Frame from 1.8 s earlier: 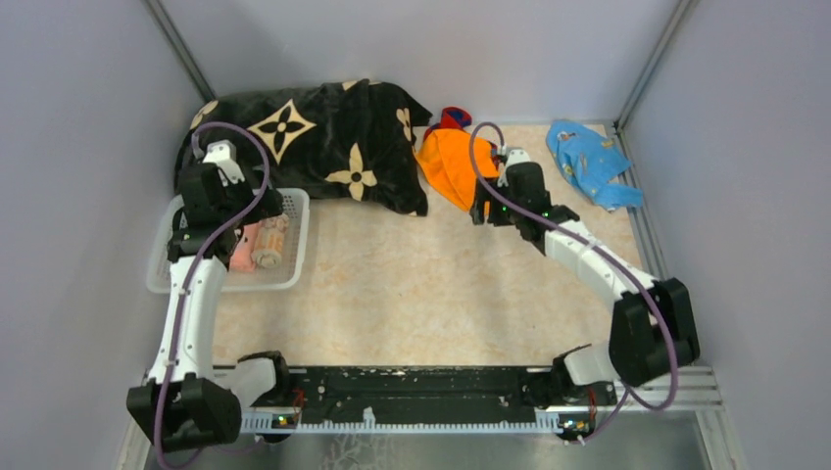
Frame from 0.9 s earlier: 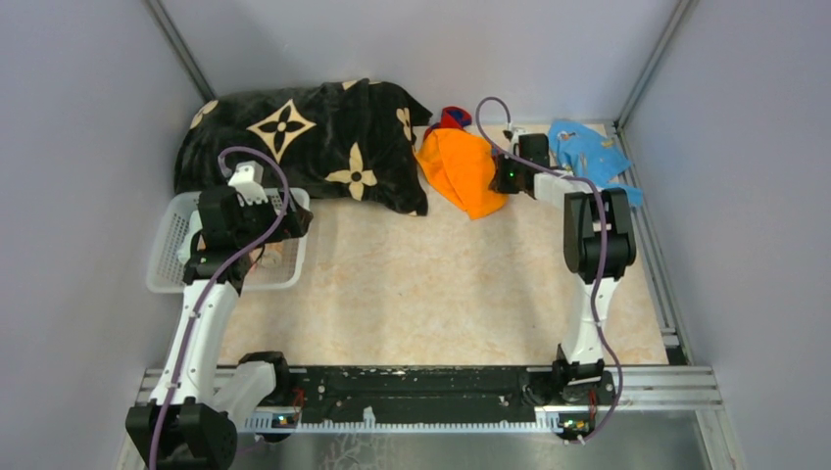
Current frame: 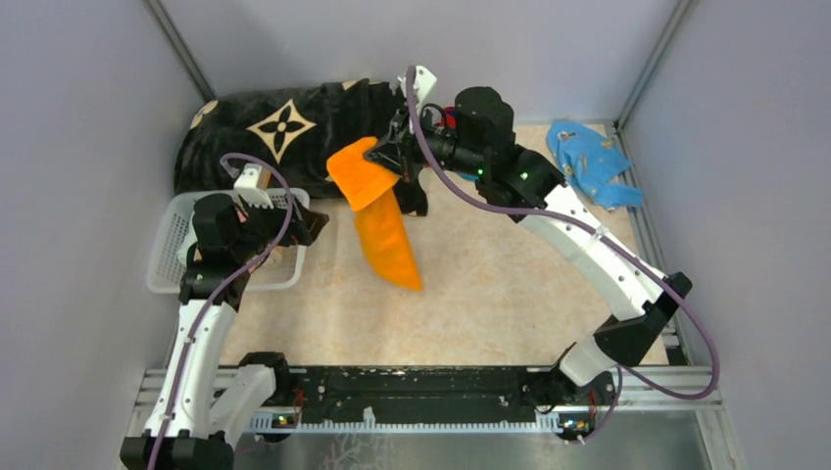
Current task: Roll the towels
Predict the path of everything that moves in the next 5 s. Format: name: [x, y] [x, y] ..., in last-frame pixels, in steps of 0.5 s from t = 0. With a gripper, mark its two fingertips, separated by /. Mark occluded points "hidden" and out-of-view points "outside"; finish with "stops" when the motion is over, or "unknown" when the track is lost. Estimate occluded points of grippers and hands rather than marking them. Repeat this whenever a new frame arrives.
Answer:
orange towel: [375, 212] [404, 241] [433, 271] [434, 271] [434, 271] [434, 271] [434, 271] [436, 271] [437, 270] [441, 248] [435, 231]
robot's left gripper: [298, 213]/[327, 216] [332, 233]/[357, 238] [354, 257]/[380, 258] [350, 270]/[377, 271] [350, 274]/[376, 275] [350, 275]/[376, 276] [358, 277]/[372, 278] [358, 283]/[370, 285] [362, 285]/[362, 285] [352, 224]/[352, 224] [306, 218]/[306, 218]
robot's right gripper: [365, 151]/[366, 151] [470, 233]/[476, 231] [496, 253]/[519, 251] [465, 286]/[481, 280] [459, 289]/[471, 284] [469, 283]/[470, 283] [476, 274]/[477, 274] [483, 262]/[484, 262] [489, 252]/[490, 252] [522, 204]/[523, 204] [555, 213]/[555, 212]

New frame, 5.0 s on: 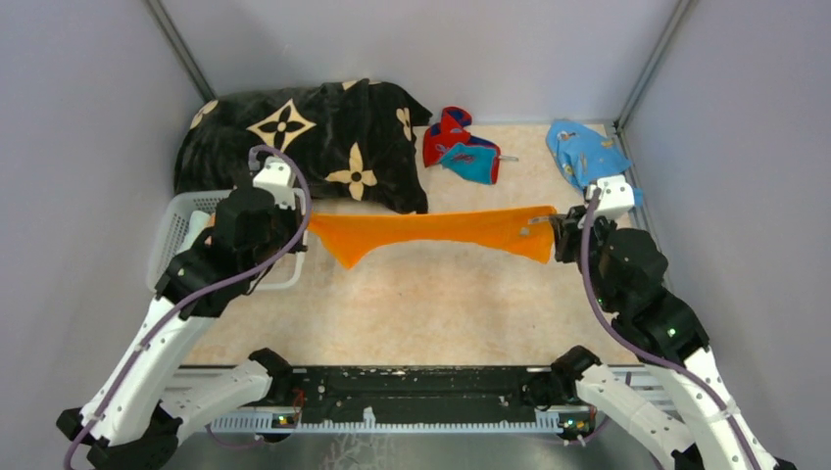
orange towel: [435, 231] [434, 280] [436, 275] [439, 269] [441, 264] [441, 269] stops
robot's left gripper: [306, 219]/[306, 219] [327, 233]/[327, 233] [340, 205]/[340, 205] [339, 219]/[339, 219] [336, 231]/[336, 231] [337, 242]/[337, 242] [338, 249]/[340, 250] [332, 244]/[349, 255] [357, 243]/[382, 250] [357, 255]/[382, 258] [356, 259]/[380, 261]
robot's right gripper: [555, 213]/[556, 213] [530, 231]/[531, 230] [536, 214]/[537, 214] [537, 220]/[537, 220] [539, 251]/[540, 251] [542, 255]/[542, 255] [539, 264]/[542, 265] [537, 258]/[554, 263] [527, 267]/[545, 273] [540, 275]/[553, 282] [535, 278]/[546, 284]

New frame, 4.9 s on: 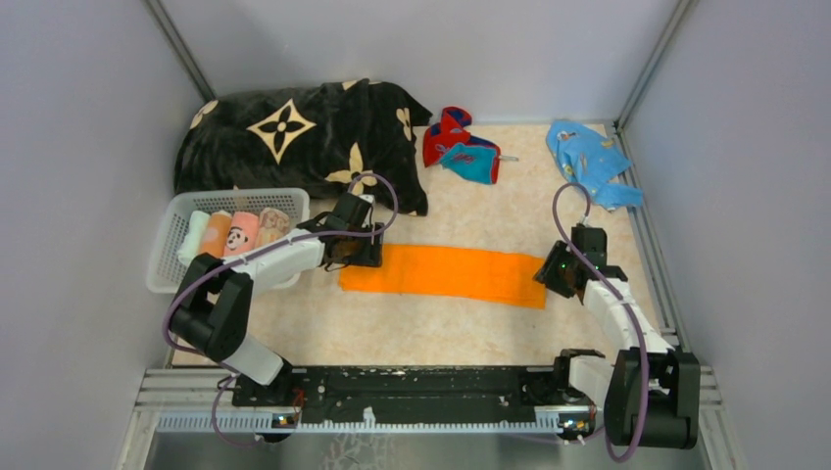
robot's right gripper: [536, 278]/[547, 284] [531, 279]/[536, 282] [528, 287]/[536, 292] [529, 291]/[530, 292] [537, 288]/[537, 288] [537, 308]/[537, 309] [534, 294]/[551, 308] [517, 254]/[532, 264] [511, 261]/[521, 270] [521, 243]/[533, 254] [512, 255]/[526, 264]

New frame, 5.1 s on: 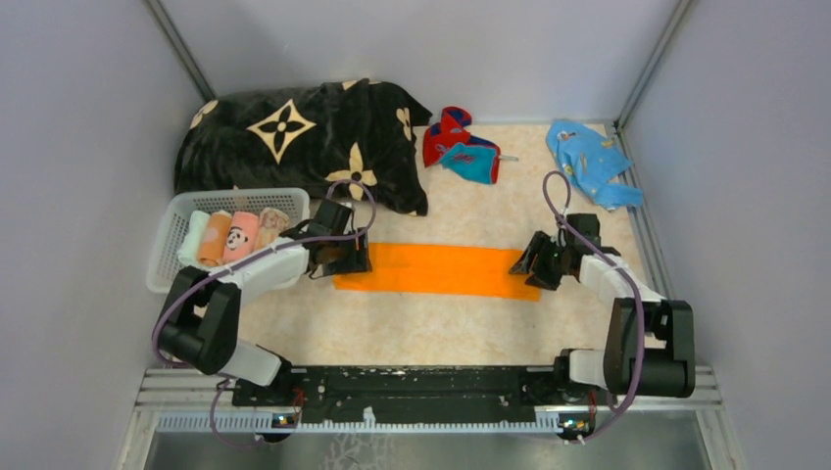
orange towel: [438, 270] [445, 268] [453, 266] [460, 265] [469, 264] [478, 263] [460, 263] [440, 264] stops
robot's left gripper: [348, 271]/[371, 268] [357, 278]/[378, 274] [350, 247]/[375, 246] [325, 229]/[353, 232] [319, 232]/[347, 234] [328, 234]/[354, 236] [347, 252]/[369, 251] [360, 272]/[377, 268] [377, 277]/[389, 274] [386, 281]/[391, 280] [387, 281]/[391, 280]
robot's right gripper: [512, 271]/[526, 280] [528, 262]/[543, 273] [551, 250]/[566, 257] [543, 266]/[557, 270] [546, 269]/[548, 269] [577, 258]/[578, 258] [505, 243]/[506, 243] [431, 250]/[432, 250] [412, 259]/[412, 259] stops

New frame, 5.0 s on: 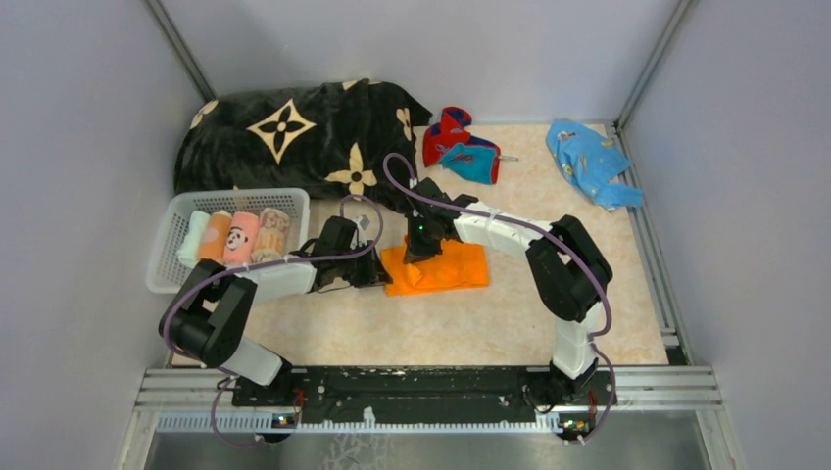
robot's left gripper: [387, 281]/[391, 280] [387, 281]/[391, 280] [380, 282]/[389, 280] [362, 284]/[377, 280] [402, 254]/[414, 251] [391, 286]/[401, 282] [400, 255]/[412, 251] [390, 264]/[400, 259] [397, 242]/[410, 239] [391, 228]/[407, 229] [372, 269]/[388, 266]
robot's right gripper: [406, 262]/[406, 262] [400, 264]/[400, 264] [388, 262]/[396, 262] [417, 254]/[434, 255] [451, 258]/[462, 262] [466, 271]/[475, 278] [462, 227]/[471, 233] [456, 236]/[464, 245] [460, 254]/[471, 260] [453, 281]/[469, 282] [458, 273]/[470, 272]

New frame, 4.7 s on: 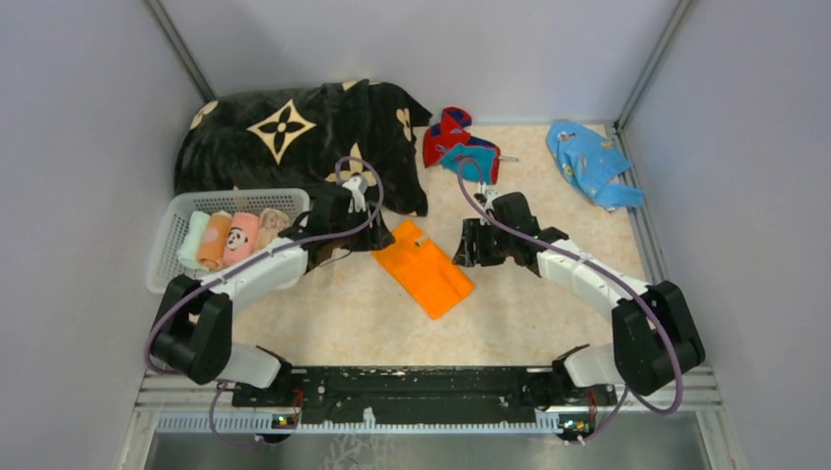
robot's left gripper: [377, 240]/[394, 239] [383, 258]/[397, 255] [414, 237]/[429, 237] [383, 235]/[400, 236] [355, 277]/[373, 272] [352, 288]/[369, 279] [356, 292]/[372, 281] [358, 296]/[373, 285] [372, 306]/[386, 293] [385, 301]/[391, 294] [374, 295]/[378, 291]
robot's right gripper: [455, 261]/[470, 259] [455, 284]/[465, 282] [431, 306]/[443, 303] [439, 293]/[451, 288] [408, 307]/[419, 300] [393, 304]/[406, 292] [399, 315]/[408, 300] [403, 305]/[404, 304] [403, 308]/[403, 308] stops

